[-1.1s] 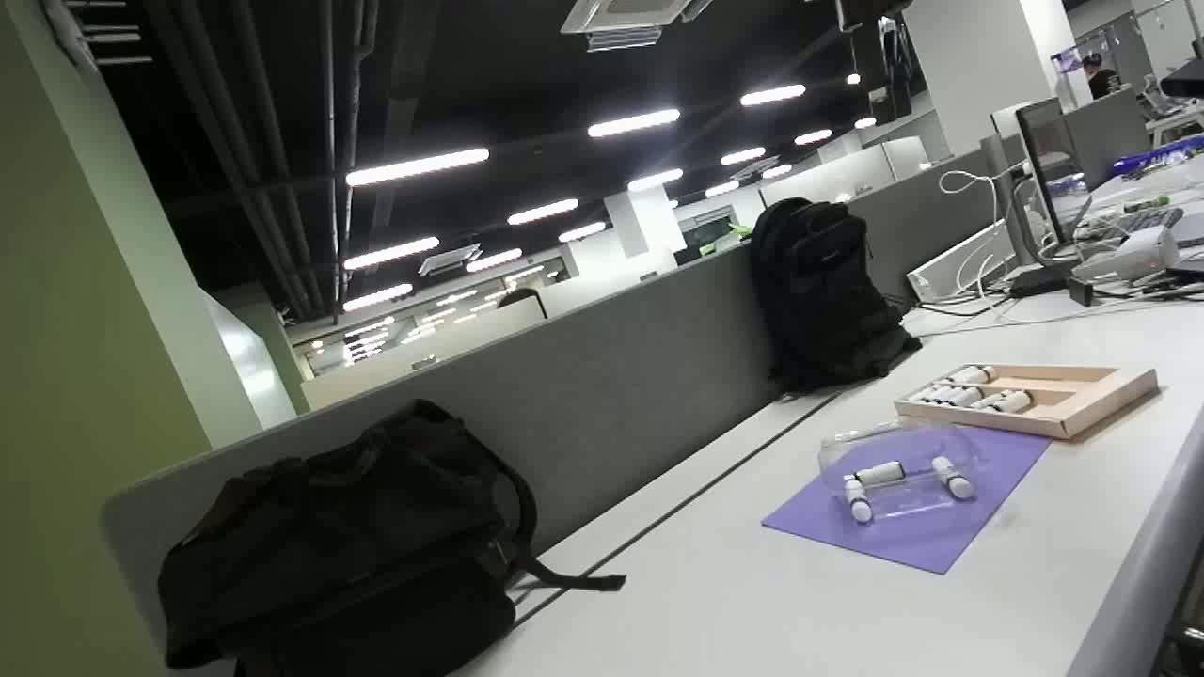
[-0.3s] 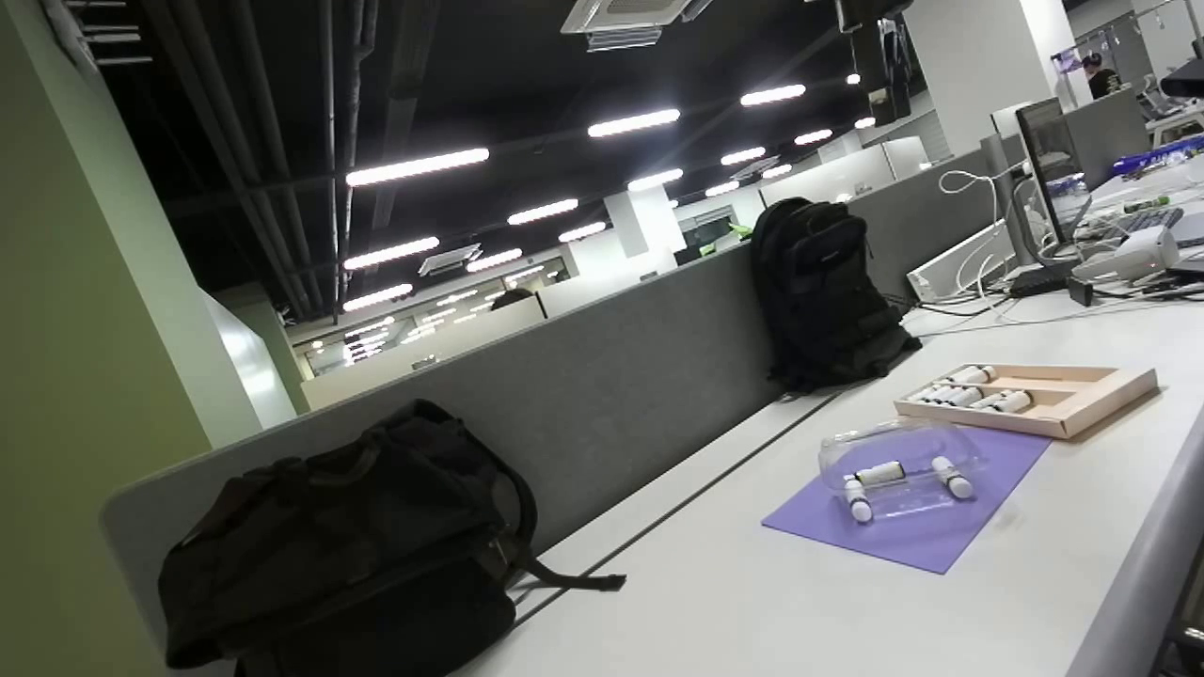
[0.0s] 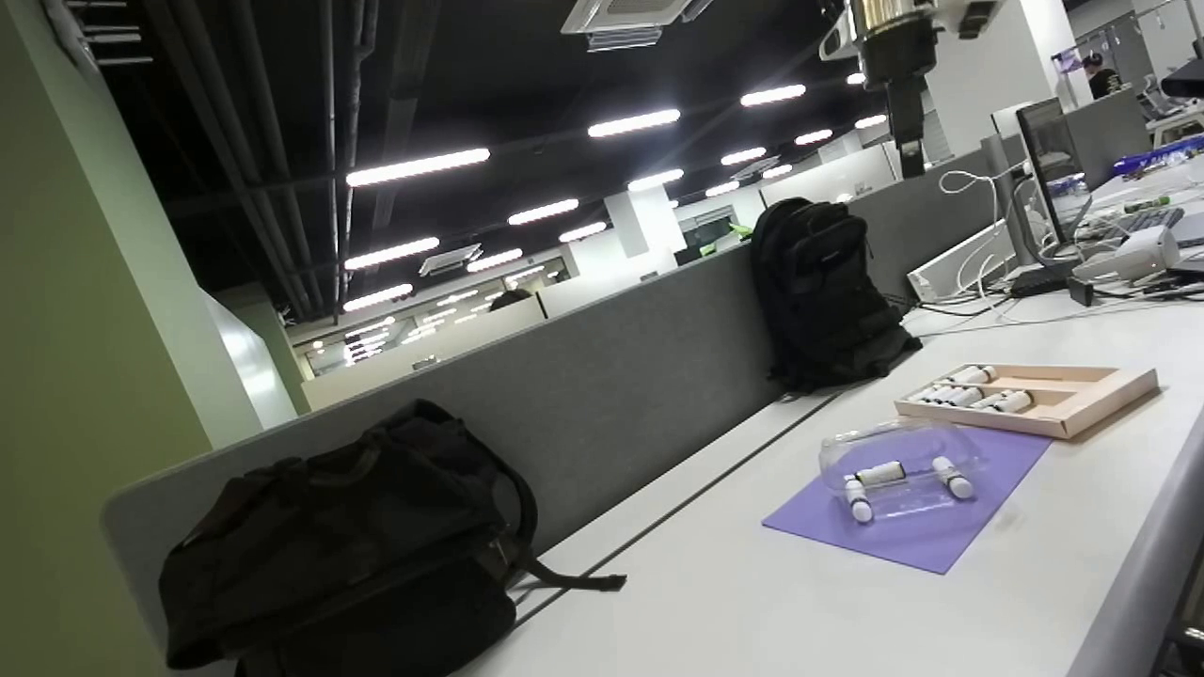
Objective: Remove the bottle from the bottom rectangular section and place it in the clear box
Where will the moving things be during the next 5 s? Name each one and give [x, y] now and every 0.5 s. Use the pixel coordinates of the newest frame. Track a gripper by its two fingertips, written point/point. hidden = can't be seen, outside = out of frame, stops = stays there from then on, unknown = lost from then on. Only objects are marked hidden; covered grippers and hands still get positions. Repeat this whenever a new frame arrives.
gripper: [910, 177]/[914, 177] [1004, 268]/[1021, 271] [1007, 278]/[1022, 283] [987, 271]/[1017, 282] [979, 277]/[1012, 289] [967, 280]/[1004, 293] [959, 350]/[1005, 360] [975, 387]/[1025, 394] [976, 397]/[1026, 404] [979, 406]/[1026, 412] [987, 410]/[1012, 414]

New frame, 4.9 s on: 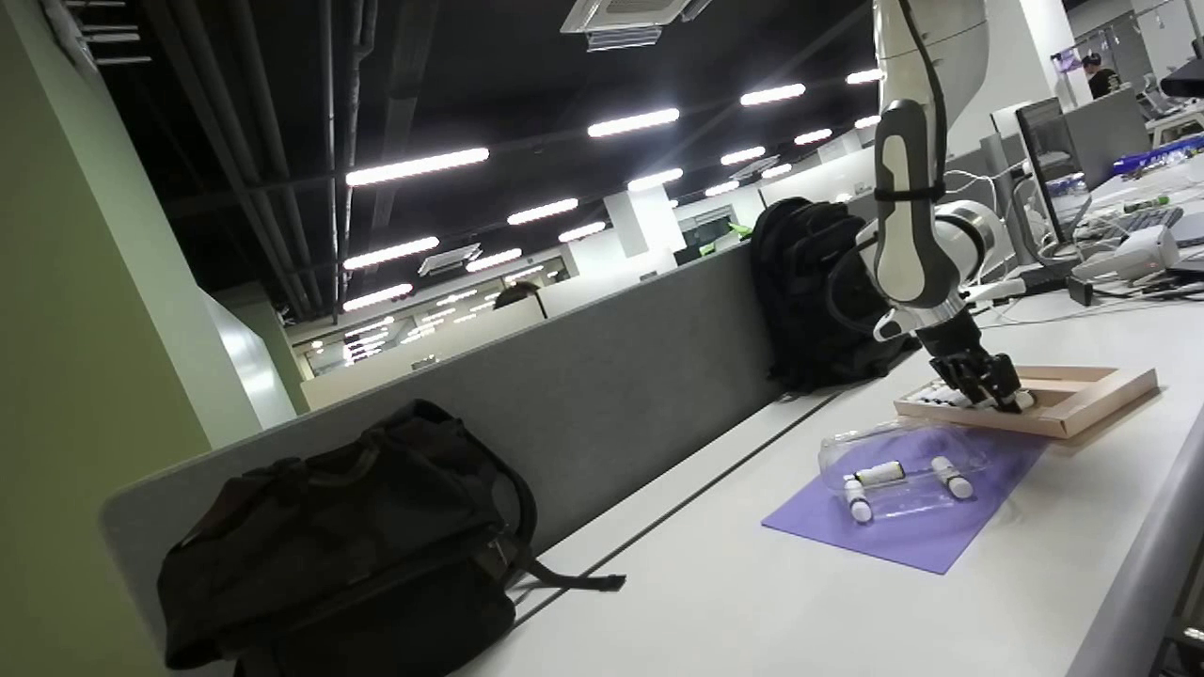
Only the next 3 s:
small white bottle: [1005, 402] [1006, 402] [999, 393] [971, 369] [920, 380] [886, 422] [901, 472]
gripper: [986, 410]/[1014, 414] [989, 409]/[1013, 413] [983, 400]/[1006, 403] [959, 372]/[979, 373] [911, 387]/[931, 387] [865, 430]/[886, 431] [873, 449]/[901, 449]

